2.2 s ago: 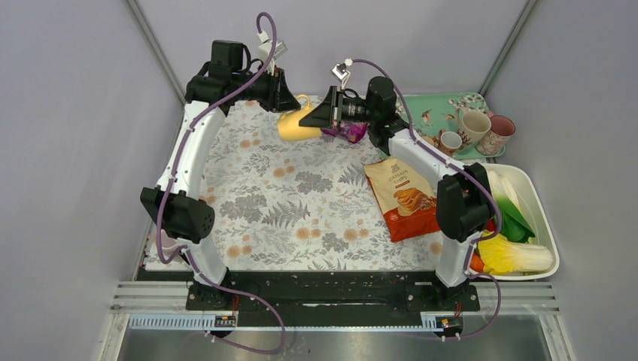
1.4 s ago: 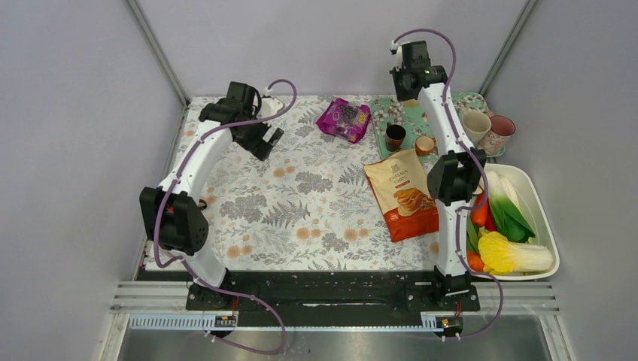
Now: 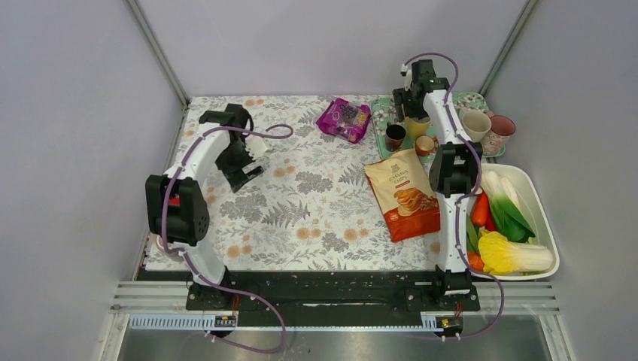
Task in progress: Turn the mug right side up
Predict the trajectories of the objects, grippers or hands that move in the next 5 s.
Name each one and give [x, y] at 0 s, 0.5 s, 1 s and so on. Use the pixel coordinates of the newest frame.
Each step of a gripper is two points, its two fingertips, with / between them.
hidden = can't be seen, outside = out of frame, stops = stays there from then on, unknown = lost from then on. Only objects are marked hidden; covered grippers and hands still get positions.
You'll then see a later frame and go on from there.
red mug: [184, 203] [184, 203] [184, 203] [184, 203] [194, 201] [240, 182] [272, 170] [289, 156] [323, 136] [400, 101] [444, 95]
robot's left gripper: [221, 170]/[235, 191] [201, 192]/[208, 214] [195, 190]/[201, 207] [193, 197]/[196, 205] [203, 189]/[204, 191] [248, 171]/[250, 172] [272, 153]/[274, 154] [286, 142]/[287, 143] [268, 119]/[288, 126] [228, 138]/[253, 150] [217, 163]/[240, 177]
robot's right gripper: [399, 121]/[419, 117] [402, 89]/[430, 84] [396, 114]/[423, 109] [398, 114]/[426, 109] [397, 114]/[426, 109] [321, 144]/[342, 140] [289, 161]/[302, 166] [288, 154]/[292, 157] [301, 145]/[302, 145] [408, 61]/[409, 61] [437, 98]/[438, 98]

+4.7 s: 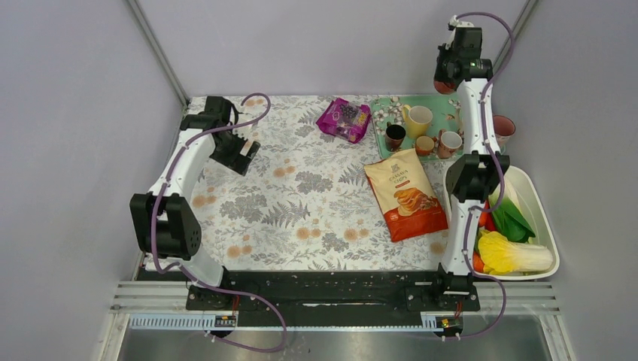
red mug: [446, 81] [443, 107] stops
mauve mug: hidden hidden hidden hidden hidden hidden hidden hidden hidden [211, 177] [254, 163]
robot's left gripper: [221, 160]/[245, 173] [214, 169]/[238, 184] [215, 171]/[237, 186] [219, 178]/[236, 196] [196, 219]/[198, 243] [188, 231]/[177, 256] [185, 200]/[183, 226] [190, 204]/[191, 225] [185, 204]/[187, 215] [195, 195]/[196, 197] [255, 145]/[257, 147]
robot's right gripper: [437, 75]/[438, 75] [435, 103]/[436, 103] [433, 109]/[435, 110] [426, 99]/[444, 104] [425, 61]/[451, 65] [403, 84]/[427, 87] [402, 82]/[426, 84] [398, 86]/[421, 87] [397, 88]/[420, 89] [391, 92]/[413, 93] [322, 142]/[338, 133]

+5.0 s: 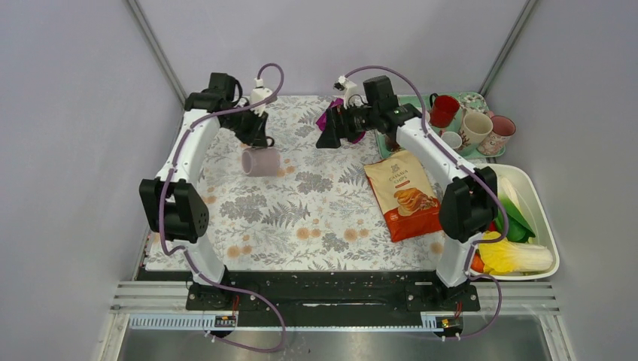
mauve mug: [260, 161] [295, 134] [316, 120] [372, 89] [388, 103] [389, 114] stops
robot's left gripper: [265, 143]/[267, 144] [294, 113]/[296, 114] [296, 97]/[309, 103] [240, 116]/[265, 122] [232, 146]/[257, 153] [231, 146]/[256, 153] [231, 146]/[256, 154] [231, 143]/[255, 151] [223, 152]/[249, 155] [224, 176]/[250, 177] [221, 181]/[248, 180]
robot's right gripper: [318, 144]/[333, 136] [307, 137]/[317, 131] [305, 131]/[306, 130] [371, 79]/[374, 78] [375, 109]/[377, 108] [378, 118]/[381, 117] [376, 118]/[386, 115] [368, 107]/[391, 101] [395, 117]/[425, 111] [415, 179]/[444, 181] [417, 180]/[445, 184]

